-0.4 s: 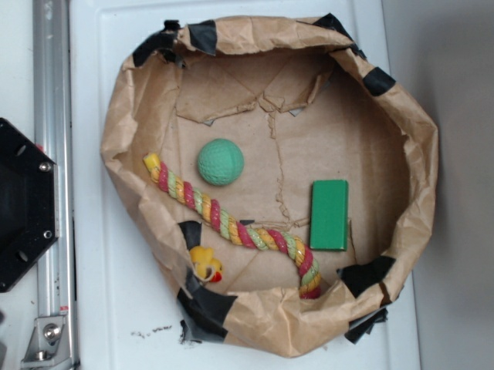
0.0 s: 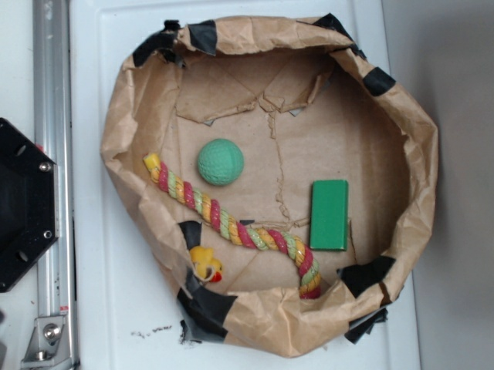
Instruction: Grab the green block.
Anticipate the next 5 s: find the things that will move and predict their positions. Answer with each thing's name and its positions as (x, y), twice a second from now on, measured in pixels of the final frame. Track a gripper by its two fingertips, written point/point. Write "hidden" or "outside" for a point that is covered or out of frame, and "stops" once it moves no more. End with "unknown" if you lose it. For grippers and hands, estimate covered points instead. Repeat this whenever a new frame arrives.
green rectangular block: (330, 215) (330, 215) (330, 215) (330, 215) (330, 215) (330, 215) (330, 216) (337, 220) (338, 217) (308, 199) (284, 178)
black robot gripper: outside outside (241, 158)/(292, 228) (243, 158)/(296, 226) (264, 164)/(323, 220) (295, 177)/(352, 222) (307, 188)/(361, 230) (319, 201)/(362, 232) (325, 203)/(354, 229) (301, 180)/(319, 219) (277, 157)/(294, 200)

